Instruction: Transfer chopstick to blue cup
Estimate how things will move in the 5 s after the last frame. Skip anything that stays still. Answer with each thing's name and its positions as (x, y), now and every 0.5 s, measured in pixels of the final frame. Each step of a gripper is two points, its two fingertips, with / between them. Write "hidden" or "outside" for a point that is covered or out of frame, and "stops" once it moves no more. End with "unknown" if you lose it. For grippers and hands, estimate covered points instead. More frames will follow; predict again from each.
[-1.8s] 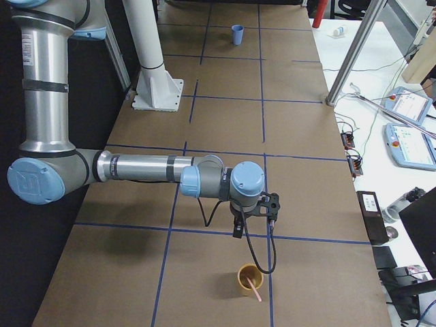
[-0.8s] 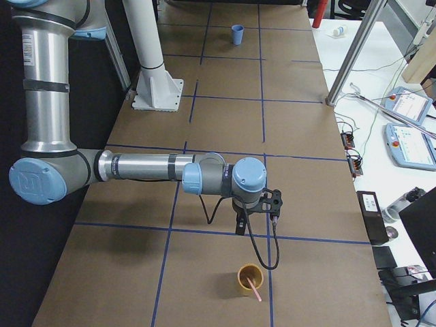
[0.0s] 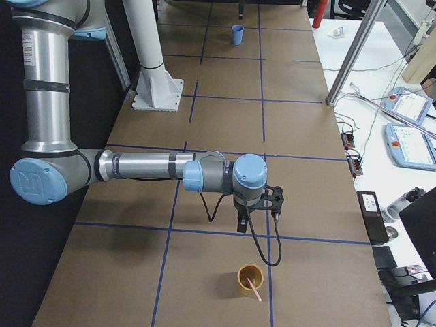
blue cup: (237, 35) (237, 35) (237, 35) (237, 37) (240, 49) (242, 61) (244, 73) (243, 79) (243, 85) (243, 90) (243, 90)
robot's left gripper: (241, 16)/(240, 21) (238, 23)/(238, 28) (237, 28)/(236, 32) (237, 31)/(237, 31) (239, 25)/(239, 25) (240, 38)/(240, 39) (242, 68)/(242, 68) (241, 80)/(241, 81) (242, 84)/(242, 84) (243, 78)/(244, 85) (245, 61)/(245, 69)
robot's right gripper: (246, 202)/(242, 227) (246, 203)/(242, 227) (246, 203)/(242, 228) (246, 203)/(242, 227) (249, 200)/(246, 224) (254, 197)/(251, 221) (253, 199)/(250, 224) stops

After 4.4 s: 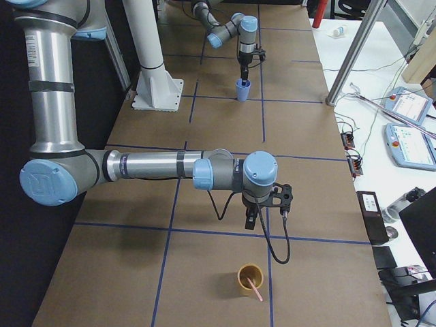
pink chopstick: (254, 290) (254, 290) (254, 290) (254, 290) (254, 290) (254, 290) (256, 290) (257, 290) (258, 289) (261, 287) (262, 274)
robot's left gripper: (242, 81)/(243, 86) (245, 67)/(247, 75) (245, 45)/(244, 52) (246, 39)/(244, 47) stops
robot's right gripper: (253, 200)/(250, 224) (253, 200)/(250, 224) (252, 219)/(250, 245) (257, 243)/(257, 271) (253, 254)/(251, 282) (255, 266)/(251, 295) (265, 270)/(261, 300) (264, 274)/(260, 301) (264, 282)/(263, 292) (267, 285)/(267, 289) (276, 280)/(276, 283)

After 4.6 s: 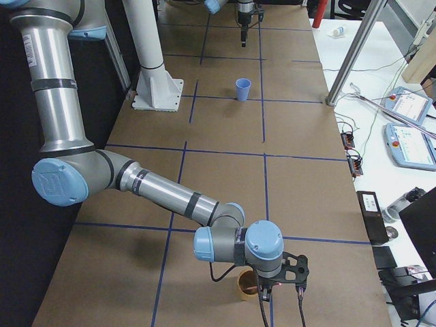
pink chopstick: (262, 287) (262, 269) (263, 252) (266, 214) (271, 156) (272, 105) (266, 80) (257, 70) (251, 66) (251, 71) (251, 77)
robot's left gripper: (245, 40)/(244, 48) (245, 40)/(243, 48) (245, 40)/(243, 48) (245, 40)/(243, 48) (246, 38)/(244, 45) (254, 23)/(251, 31) (261, 6)/(257, 13) outside/(258, 6) stops
robot's right gripper: (270, 284)/(269, 288) (279, 278)/(279, 281) (278, 260)/(278, 263) (270, 218)/(269, 221) (285, 140)/(285, 143) (282, 92)/(282, 94) (269, 65)/(269, 66) (257, 55)/(256, 57) (255, 57)/(255, 58) (252, 61)/(252, 62) (250, 57)/(250, 63)

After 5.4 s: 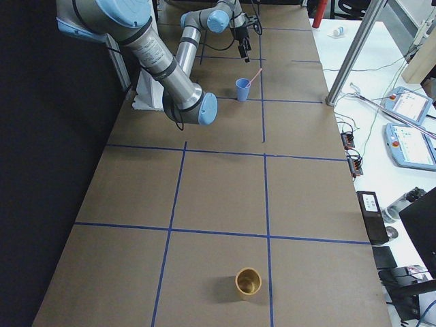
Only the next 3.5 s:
robot's left gripper: outside/(258, 5) outside/(258, 2) outside outside outside outside outside outside
robot's right gripper: (250, 52)/(248, 63) (250, 62)/(249, 75) (257, 103)/(260, 118) (262, 151)/(266, 170) (254, 193)/(255, 216) (243, 209)/(242, 233) stops

